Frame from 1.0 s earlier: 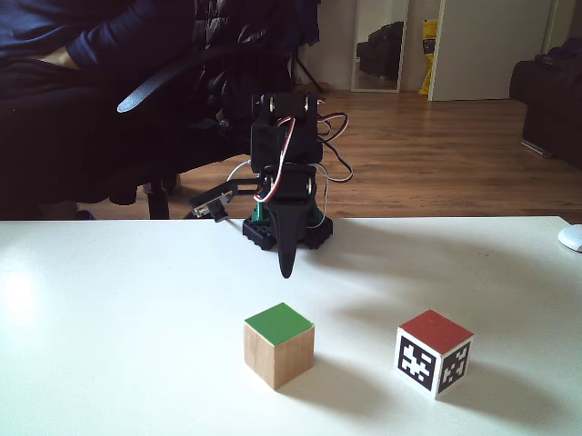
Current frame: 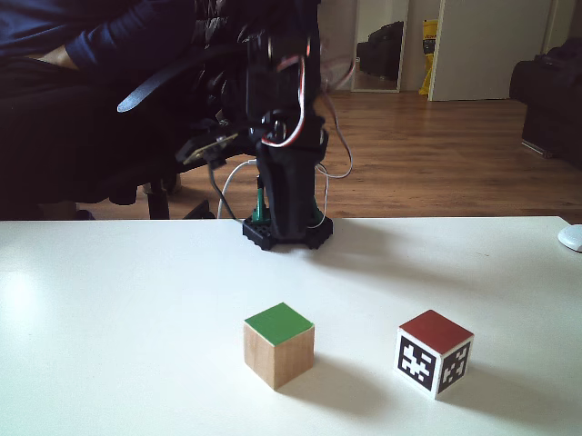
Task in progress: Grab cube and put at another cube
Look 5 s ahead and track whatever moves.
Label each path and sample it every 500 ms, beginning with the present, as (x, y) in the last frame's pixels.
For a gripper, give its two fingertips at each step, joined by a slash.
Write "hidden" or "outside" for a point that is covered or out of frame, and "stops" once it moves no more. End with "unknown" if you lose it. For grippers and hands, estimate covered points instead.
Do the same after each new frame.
wooden cube with green top: (279, 344) (279, 344) (279, 344) (279, 344) (279, 344) (279, 344) (277, 342) (301, 302) (398, 243) (425, 272) (440, 289)
gripper: (286, 239)/(296, 237) (267, 245)/(310, 259) (256, 288)/(298, 320) (256, 307)/(298, 344) (265, 329)/(310, 372) (268, 333)/(307, 369) (268, 338)/(294, 364) (297, 292)/(324, 313) (384, 239)/(421, 252) (410, 264)/(448, 282) (429, 282)/(469, 303)

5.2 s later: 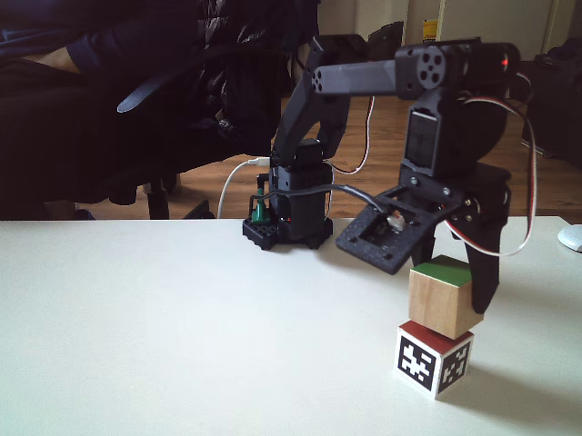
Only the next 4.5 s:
wooden cube with green top: (447, 296) (447, 303) (446, 306) stops
gripper: (433, 285)/(473, 307) (435, 291)/(474, 314) (428, 298)/(468, 324) (426, 299)/(487, 338) (418, 223)/(480, 244) (307, 141)/(308, 139) (291, 246)/(291, 246) (299, 286)/(299, 285) (297, 282)/(297, 282) (296, 282)/(296, 282)

